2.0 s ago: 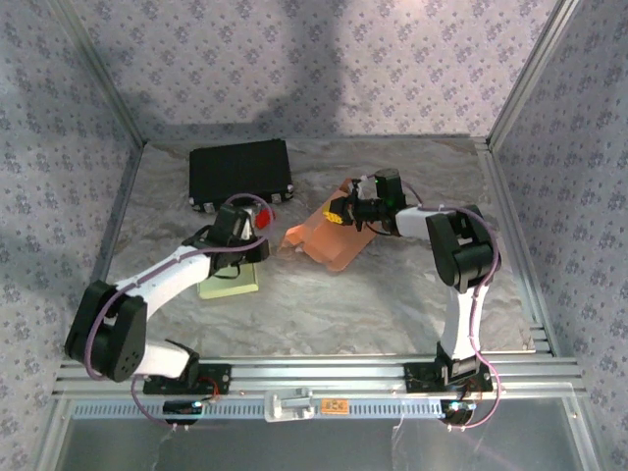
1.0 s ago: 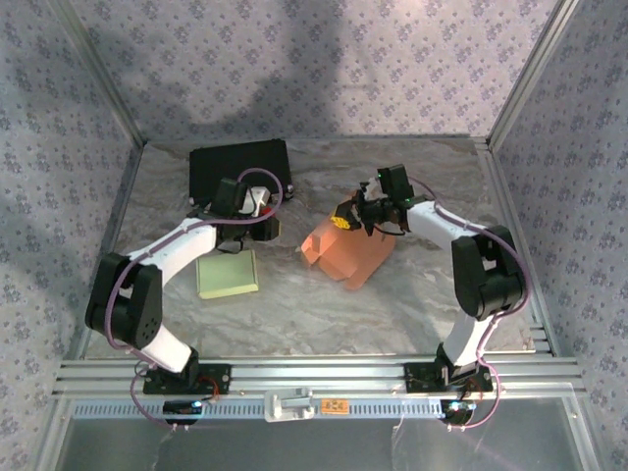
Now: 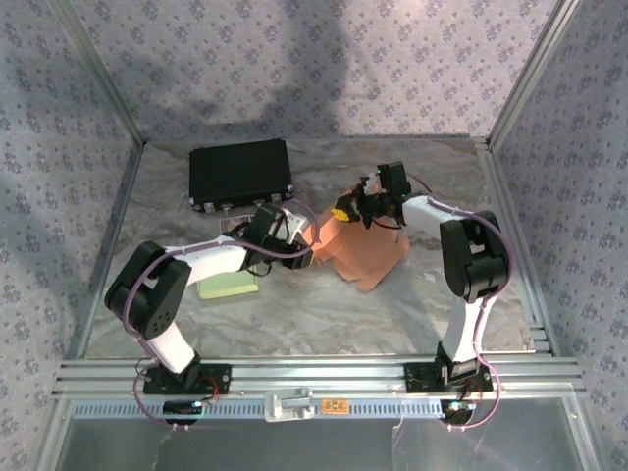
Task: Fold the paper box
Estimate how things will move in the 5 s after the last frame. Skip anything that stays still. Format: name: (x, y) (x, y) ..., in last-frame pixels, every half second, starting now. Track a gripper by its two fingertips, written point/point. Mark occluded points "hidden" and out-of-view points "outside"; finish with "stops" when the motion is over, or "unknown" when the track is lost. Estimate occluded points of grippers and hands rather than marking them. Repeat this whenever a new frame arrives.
orange paper box: (355, 239) (357, 238) (358, 236) (359, 235) (358, 236) (355, 237) (353, 237) (351, 237) (350, 235) (349, 231) (346, 228)
robot's left gripper: (301, 253)/(311, 257) (312, 250)/(320, 254) (314, 245)/(323, 250) (316, 247)/(323, 251) (317, 245)/(322, 248) (316, 243)/(322, 246) (318, 237)/(322, 239) (318, 236)/(321, 237) (316, 233)/(322, 234) (316, 228)/(320, 229) (314, 222)/(317, 223)
robot's right gripper: (332, 211)/(332, 211) (336, 212)/(336, 212) (336, 205)/(336, 206) (336, 208)/(336, 208) (333, 209)/(333, 209) (333, 209)/(333, 209) (330, 208)/(330, 208) (330, 208)/(330, 208) (330, 206)/(330, 206) (330, 202)/(330, 202) (330, 198)/(330, 198)

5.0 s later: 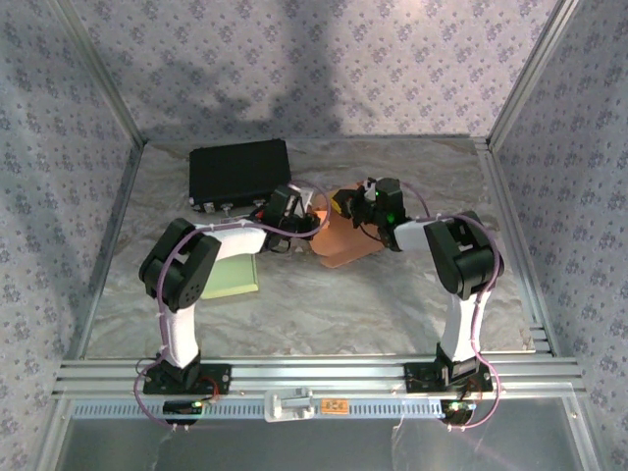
orange paper box: (346, 228) (342, 225) (339, 223) (335, 213) (341, 232) (342, 218) (361, 259) (367, 271) (370, 272) (372, 268) (374, 263)
robot's left gripper: (314, 222)/(317, 223) (313, 219)/(314, 219) (307, 215)/(313, 216) (307, 209)/(308, 209) (313, 226)/(316, 226) (310, 237)/(315, 238) (287, 214)/(294, 215) (296, 228)/(305, 228) (314, 249)/(329, 252) (320, 247)/(335, 250) (298, 253)/(308, 254)
robot's right gripper: (330, 198)/(330, 198) (328, 194)/(328, 195) (326, 193)/(326, 193) (325, 190)/(325, 191) (332, 207)/(332, 207) (340, 223)/(340, 224) (351, 231)/(351, 231) (348, 226)/(348, 226) (350, 228)/(350, 228) (354, 222)/(354, 222) (364, 225)/(364, 226)

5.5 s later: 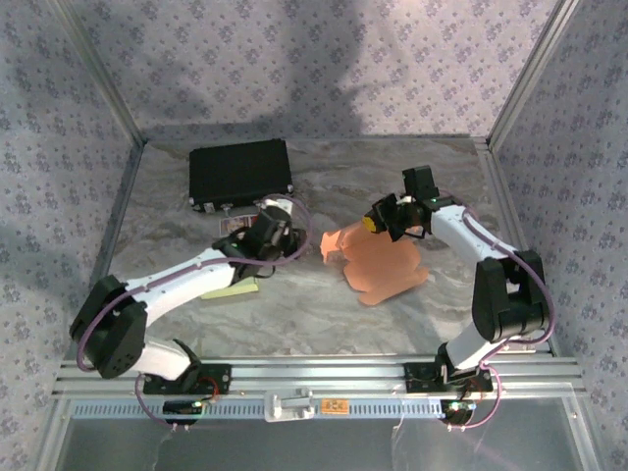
orange paper box: (376, 258) (375, 254) (380, 251) (384, 258) (382, 255) (379, 248) (378, 245) (377, 244) (376, 238) stops
robot's left gripper: (290, 235)/(302, 236) (306, 244)/(314, 247) (327, 245)/(335, 249) (334, 244)/(340, 248) (334, 243)/(342, 247) (332, 246)/(339, 251) (319, 242)/(324, 246) (329, 242)/(335, 247) (334, 241)/(339, 245) (334, 239)/(339, 243) (338, 238)/(342, 241)
robot's right gripper: (365, 222)/(365, 223) (359, 218)/(360, 219) (357, 212)/(357, 212) (358, 216)/(358, 216) (359, 206)/(359, 206) (360, 212)/(360, 213) (358, 209)/(358, 209) stops

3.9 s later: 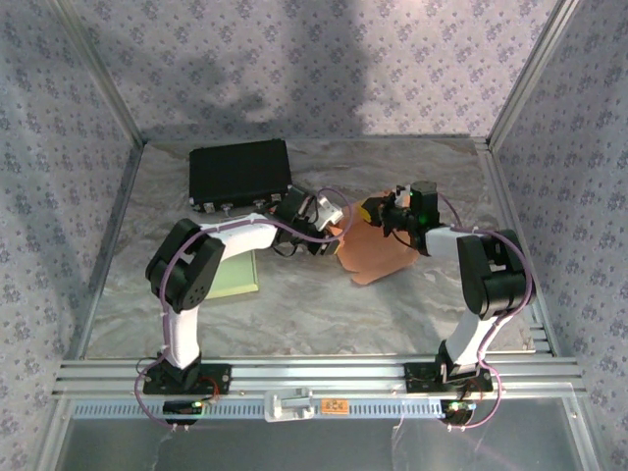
orange paper box: (376, 238) (374, 237) (373, 236) (372, 235) (371, 235) (372, 234) (370, 223) (368, 222) (354, 224) (359, 244) (362, 280)
robot's left gripper: (333, 242)/(338, 246) (334, 240)/(339, 243) (336, 238)/(341, 242) (338, 236)/(343, 238) (340, 234)/(344, 236) (344, 231)/(347, 232) (338, 225)/(344, 227) (340, 226)/(341, 226) (335, 256)/(335, 256) (297, 232)/(306, 234) (265, 253)/(277, 253)
robot's right gripper: (358, 207)/(358, 207) (358, 207)/(358, 207) (358, 206)/(358, 206) (358, 206)/(358, 206) (358, 205)/(358, 205) (357, 205)/(357, 205) (357, 204)/(357, 204) (356, 204)/(356, 204) (342, 235)/(342, 235) (357, 227)/(357, 228) (330, 231)/(330, 231)

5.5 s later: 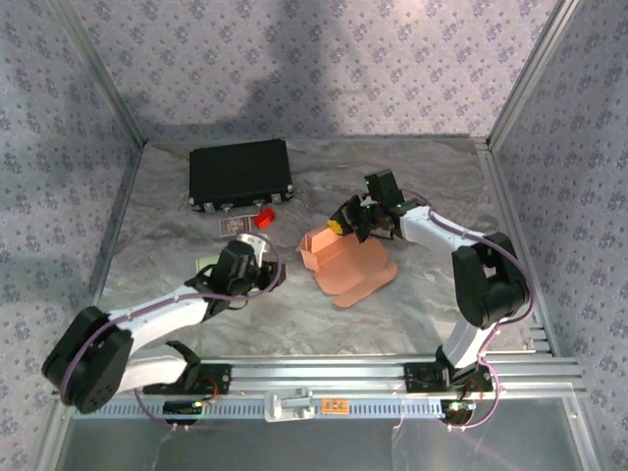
orange paper box: (348, 262) (355, 265) (357, 258) (342, 248) stops
robot's left gripper: (271, 265)/(284, 267) (298, 253)/(309, 257) (308, 249)/(319, 254) (284, 244)/(296, 248) (296, 241)/(306, 245) (305, 241)/(314, 246) (306, 236)/(317, 241) (306, 236)/(319, 240) (303, 233)/(319, 237) (303, 231)/(318, 235) (306, 229)/(316, 231)
robot's right gripper: (329, 225)/(330, 225) (332, 224)/(333, 224) (336, 219)/(336, 219) (327, 215)/(327, 215) (326, 211)/(326, 211) stops

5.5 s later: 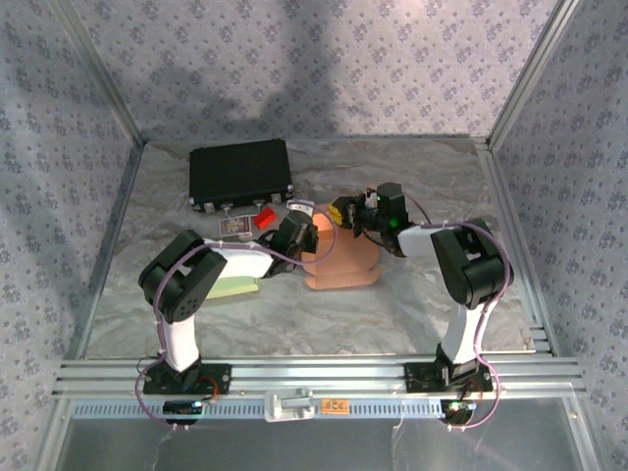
orange paper box: (341, 245) (326, 228) (312, 237) (316, 241) (321, 234) (320, 219) (318, 215) (316, 205) (316, 198) (317, 191) (317, 186)
robot's left gripper: (308, 227)/(312, 228) (289, 216)/(289, 216) (272, 232)/(272, 232) (276, 235)/(277, 235) (283, 225)/(283, 225) (283, 210)/(284, 210) (286, 209)/(286, 209) (283, 188)/(283, 188) (298, 184)/(298, 184) stops
robot's right gripper: (328, 206)/(329, 210) (359, 163)/(364, 176) (341, 187)/(351, 196) (328, 189)/(342, 198) (329, 189)/(343, 198) (352, 205)/(364, 212) (341, 203)/(348, 207) (381, 142)/(390, 150) (367, 148)/(371, 155) (353, 152)/(358, 158) (349, 158)/(356, 161)

